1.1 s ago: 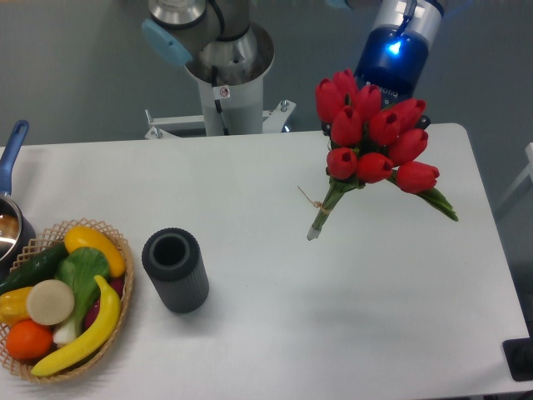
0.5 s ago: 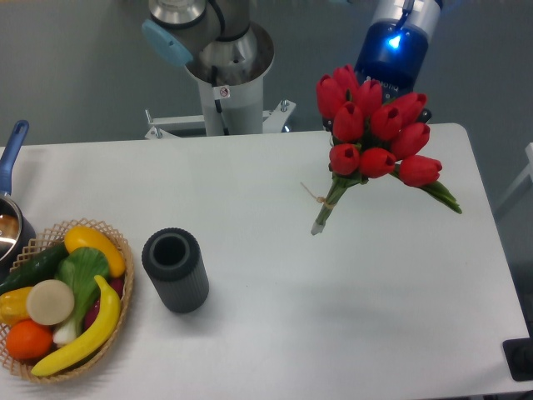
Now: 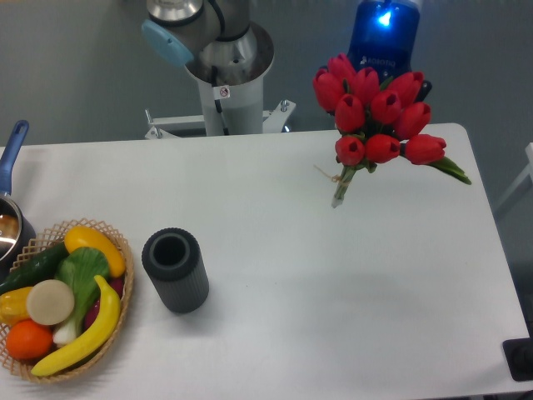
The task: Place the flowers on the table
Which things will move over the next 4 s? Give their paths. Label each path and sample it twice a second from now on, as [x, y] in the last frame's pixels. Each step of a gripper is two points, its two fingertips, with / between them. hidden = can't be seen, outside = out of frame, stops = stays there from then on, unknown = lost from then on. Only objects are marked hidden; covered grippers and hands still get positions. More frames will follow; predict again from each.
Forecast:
red tulip bouquet: [376, 125] [377, 138] [371, 192] [364, 217] [356, 242] [346, 257] [342, 265] stops
gripper: [373, 156]/[341, 150] [382, 156]/[352, 155] [383, 186]/[357, 185] [384, 215]/[361, 211] [372, 233]/[351, 227] [360, 248]/[341, 241] [360, 258]/[333, 247] [379, 242]/[335, 229] [415, 188]/[363, 180]

